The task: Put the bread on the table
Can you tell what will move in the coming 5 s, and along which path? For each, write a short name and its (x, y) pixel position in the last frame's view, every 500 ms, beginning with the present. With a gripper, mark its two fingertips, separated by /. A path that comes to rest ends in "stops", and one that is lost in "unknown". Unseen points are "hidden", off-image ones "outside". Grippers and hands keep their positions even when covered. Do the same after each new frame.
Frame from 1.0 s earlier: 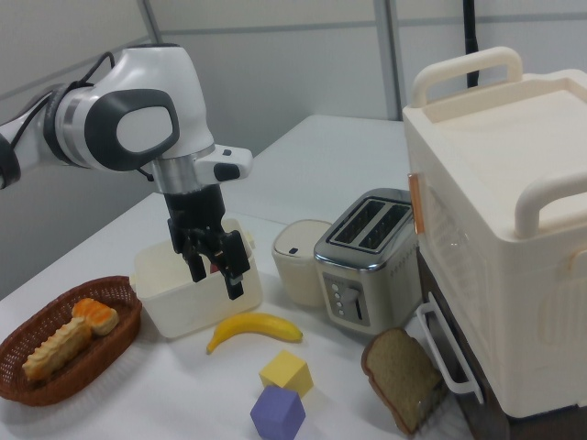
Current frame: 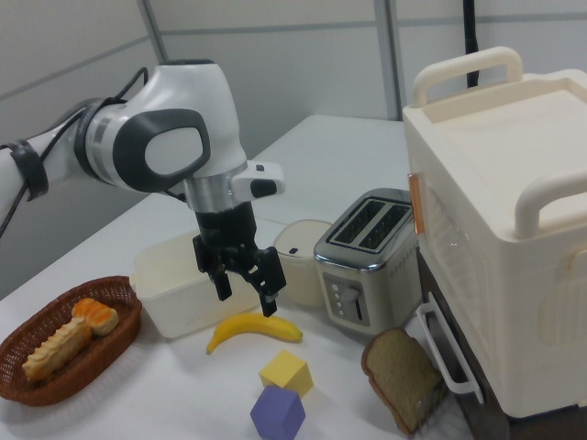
gripper: (270, 312)/(229, 298) (277, 341)/(235, 327) (287, 369)/(245, 353) (290, 372)/(248, 357) (297, 373)/(257, 357) (301, 376)/(264, 358) (296, 378)/(261, 360) (293, 381)/(261, 363) (294, 380)/(262, 362) (264, 339)/(232, 325) (163, 317)/(136, 306)

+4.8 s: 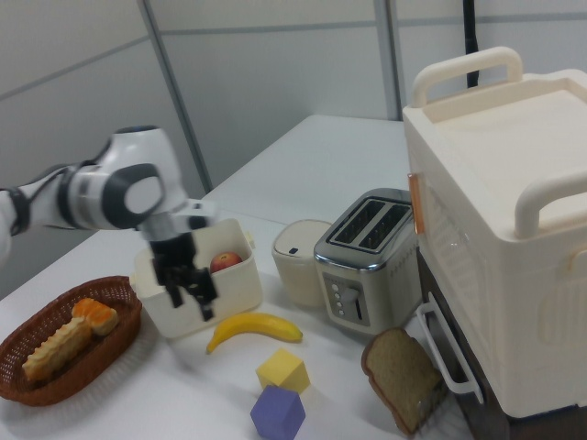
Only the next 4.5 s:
long ridged bread: (58, 349) (58, 349) (58, 349) (59, 351) (90, 337) (123, 322) (167, 350) (191, 368) stops
gripper: (212, 319)/(184, 307) (118, 317)/(93, 308) (72, 329)/(52, 319) (82, 345)/(69, 337) (71, 313)/(67, 311) (138, 303)/(136, 301) (194, 346)/(190, 344) (234, 337)/(207, 320) (286, 327)/(245, 306) (275, 323)/(235, 298)

